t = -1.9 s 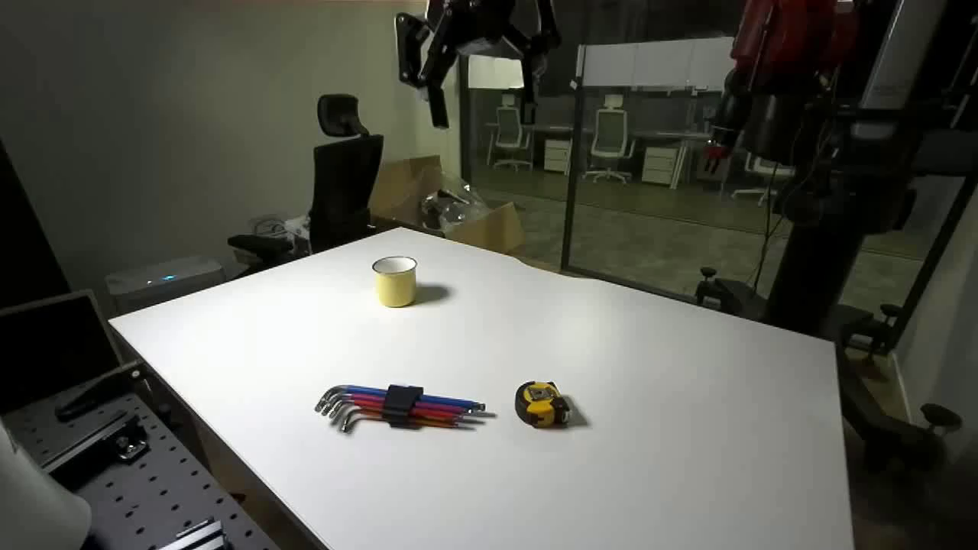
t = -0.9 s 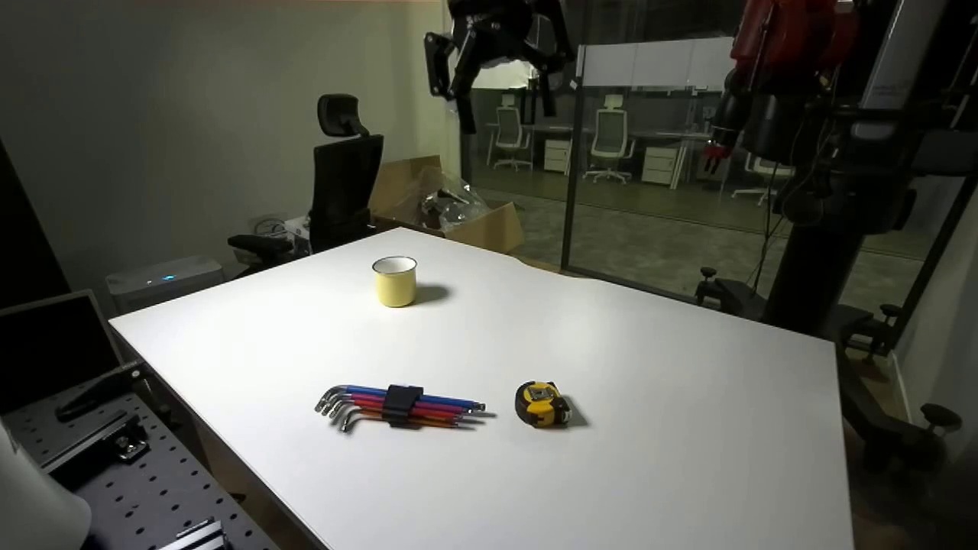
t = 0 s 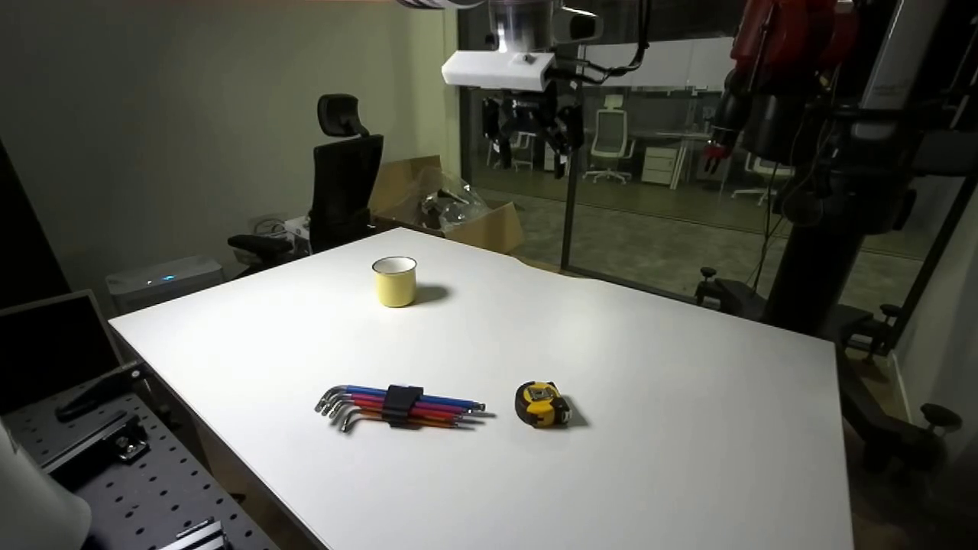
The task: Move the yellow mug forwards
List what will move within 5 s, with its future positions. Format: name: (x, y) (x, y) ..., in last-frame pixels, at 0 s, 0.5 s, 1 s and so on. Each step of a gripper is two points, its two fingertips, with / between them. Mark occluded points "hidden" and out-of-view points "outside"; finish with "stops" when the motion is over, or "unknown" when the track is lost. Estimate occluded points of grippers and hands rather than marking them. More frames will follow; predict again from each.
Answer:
gripper: (559, 177)/(510, 167) (508, 216)/(466, 202) (506, 220)/(464, 206) (500, 221)/(457, 209) (482, 226)/(440, 221) (464, 233)/(421, 228) (423, 244)/(381, 242) (422, 248)/(380, 247) (423, 256)/(383, 254) (442, 262)/(404, 259) (445, 269)/(411, 264)

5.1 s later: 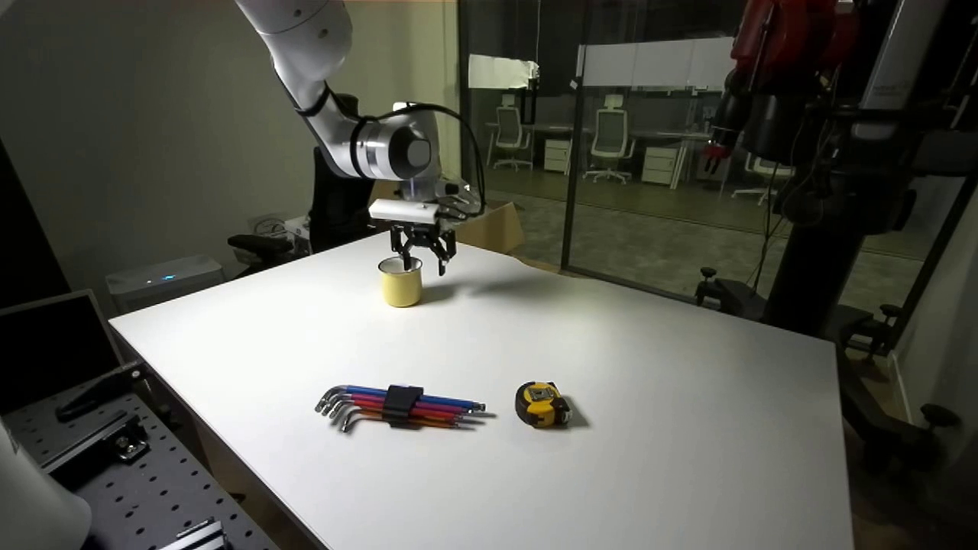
yellow mug: (400, 281) (402, 280) (400, 276) (399, 275) (392, 280) (365, 298) (339, 318) (329, 328) stops
gripper: (442, 271)/(410, 267) (428, 274)/(413, 272) (421, 273)/(417, 272) (419, 274)/(415, 273) (418, 275)/(414, 275) (388, 295)/(385, 294) (352, 326)/(348, 325) (353, 338)/(344, 334) (362, 348)/(335, 337) (381, 313)/(347, 301) (381, 271)/(346, 260)

